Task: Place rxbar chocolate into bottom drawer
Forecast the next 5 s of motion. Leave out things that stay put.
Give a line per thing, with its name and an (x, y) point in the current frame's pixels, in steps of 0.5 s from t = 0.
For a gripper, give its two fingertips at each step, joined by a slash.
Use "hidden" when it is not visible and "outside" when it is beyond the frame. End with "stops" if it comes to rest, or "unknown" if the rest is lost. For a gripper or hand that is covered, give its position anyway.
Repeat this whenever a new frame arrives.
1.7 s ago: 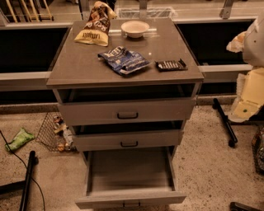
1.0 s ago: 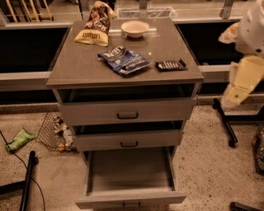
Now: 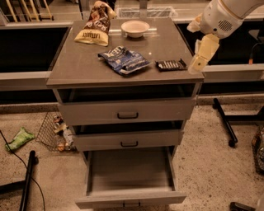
black rxbar chocolate bar: (171, 66) (171, 66) (171, 66) (171, 66) (171, 66) (171, 66) (171, 66) (171, 65) (171, 64) (173, 60) (179, 45)
robot gripper with yellow fingers: (191, 72)/(188, 28) (186, 71)/(188, 30) (181, 69)/(189, 32) (175, 71)/(184, 40) (170, 73)/(176, 45) (167, 73)/(174, 49) (165, 74)/(172, 52) (164, 73)/(170, 55) (164, 68)/(168, 56) (165, 62)/(168, 55) (171, 47)/(174, 40)

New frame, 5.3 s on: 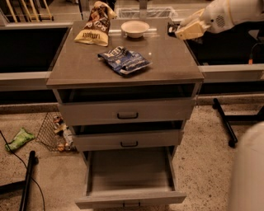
black rxbar chocolate bar: (185, 33) (199, 20) (201, 22) (196, 30) (185, 57) (173, 85) (159, 112) (155, 119) (147, 138) (139, 156) (133, 164)
robot gripper with yellow fingers: (177, 35)/(179, 27) (190, 23)/(193, 14) (192, 24)/(196, 15) (187, 32)/(191, 23) (177, 59)/(180, 50) (165, 88)/(168, 79) (151, 113)/(154, 105) (147, 121)/(150, 113) (140, 140)/(143, 133) (132, 157)/(135, 150) (126, 165)/(130, 158)

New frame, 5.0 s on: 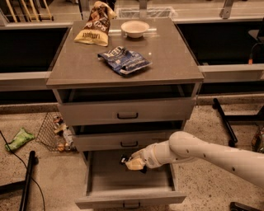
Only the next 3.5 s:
black rxbar chocolate bar: (133, 164) (131, 169) (130, 175) (128, 179) (127, 181) (126, 183) stops
robot gripper with yellow fingers: (126, 165)/(130, 158) (125, 171)/(128, 164) (123, 176)/(126, 170) (122, 180)/(126, 174) (122, 182)/(126, 173) (121, 183)/(127, 173) (120, 186)/(132, 167) (123, 186)/(135, 167)

